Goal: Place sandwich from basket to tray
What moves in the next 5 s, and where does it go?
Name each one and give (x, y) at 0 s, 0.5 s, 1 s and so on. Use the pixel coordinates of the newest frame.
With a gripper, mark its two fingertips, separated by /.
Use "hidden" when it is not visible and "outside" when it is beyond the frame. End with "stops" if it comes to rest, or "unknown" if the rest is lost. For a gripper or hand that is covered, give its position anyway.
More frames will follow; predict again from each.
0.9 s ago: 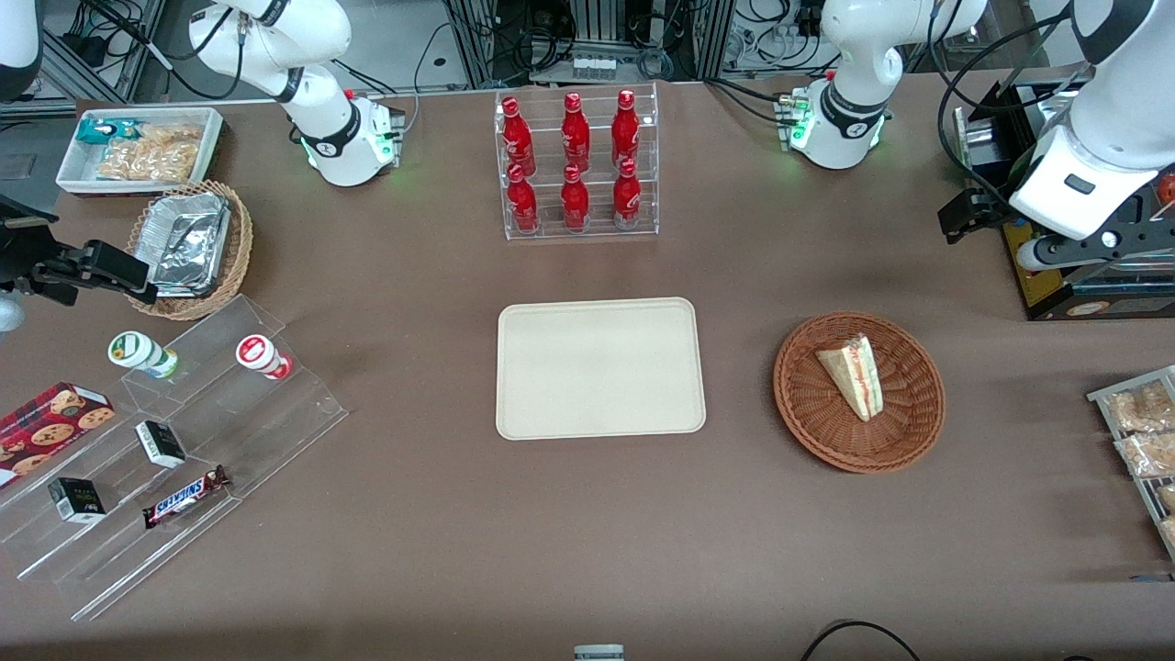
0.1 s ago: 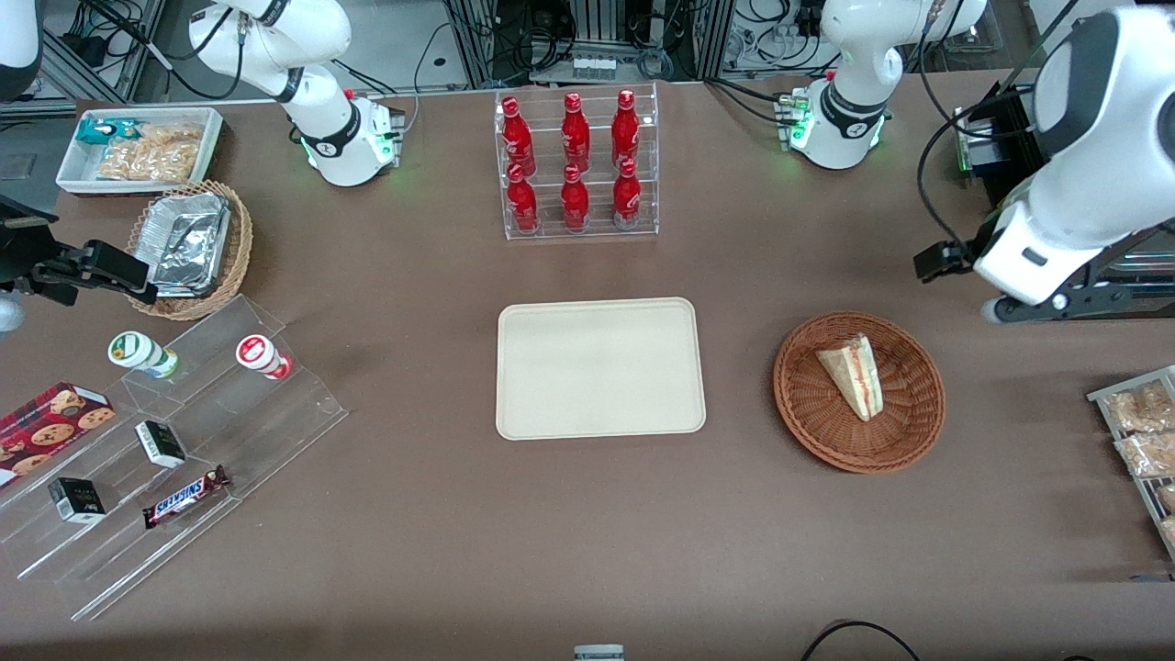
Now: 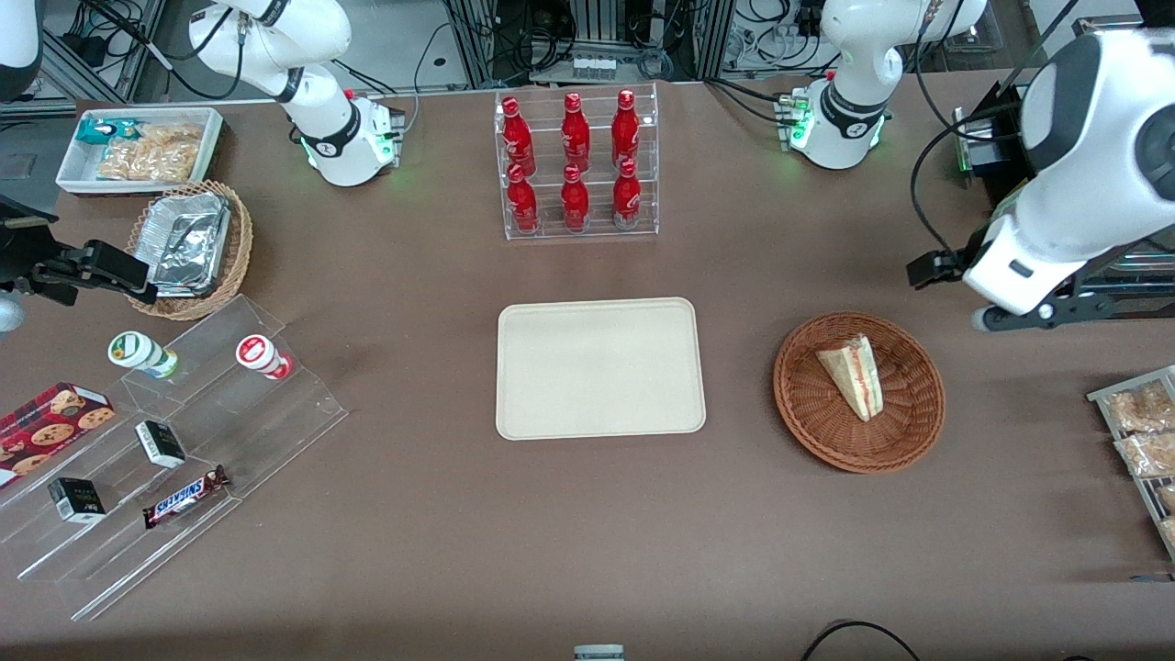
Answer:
wrapped triangular sandwich: (852, 376) (852, 376) (852, 376) (852, 376) (852, 376) (855, 379) (864, 386) (839, 387) (767, 384) (690, 384) (635, 378)
gripper: (920, 282)/(989, 273) (872, 314)/(928, 304) (859, 327)/(909, 307) (851, 361)/(895, 336) (837, 372)/(879, 347) (837, 370)/(867, 352) (851, 368)/(859, 364) (853, 370)/(860, 367) (764, 352)/(772, 350) (682, 351)/(690, 351) (635, 351)/(643, 350)

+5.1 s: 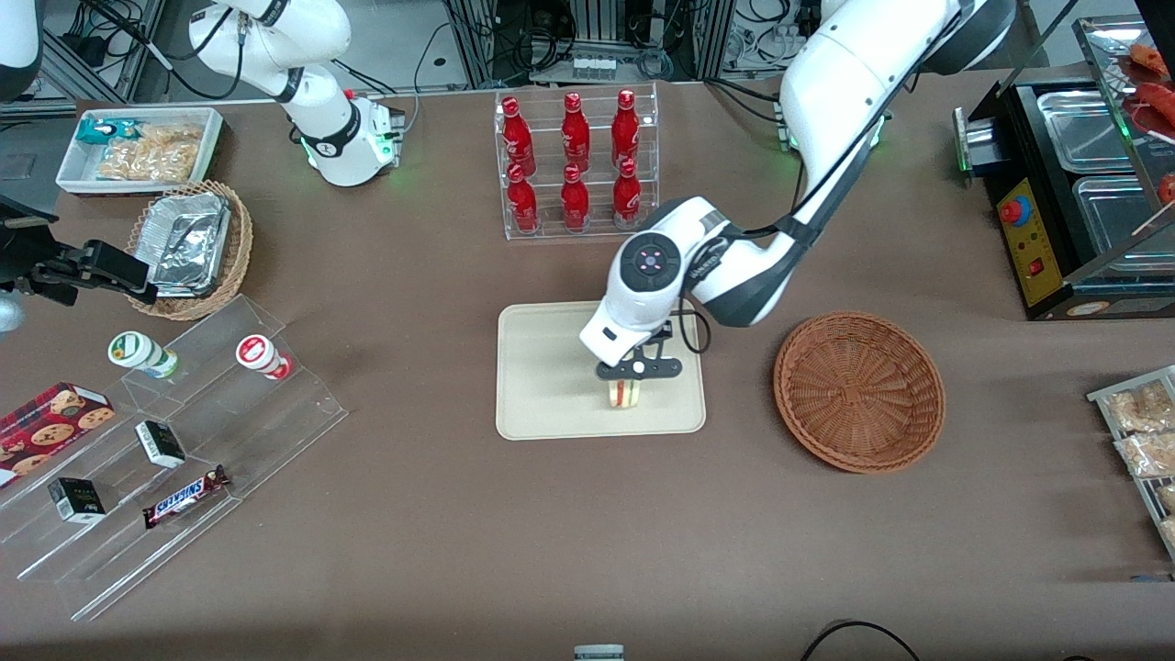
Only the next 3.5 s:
gripper: (623, 346)/(631, 346) (605, 347)/(614, 346) (596, 360)/(637, 355) (646, 378)/(700, 367) (742, 360)/(805, 351) (835, 311)/(907, 304) (866, 261)/(942, 254) (887, 251)/(965, 242)

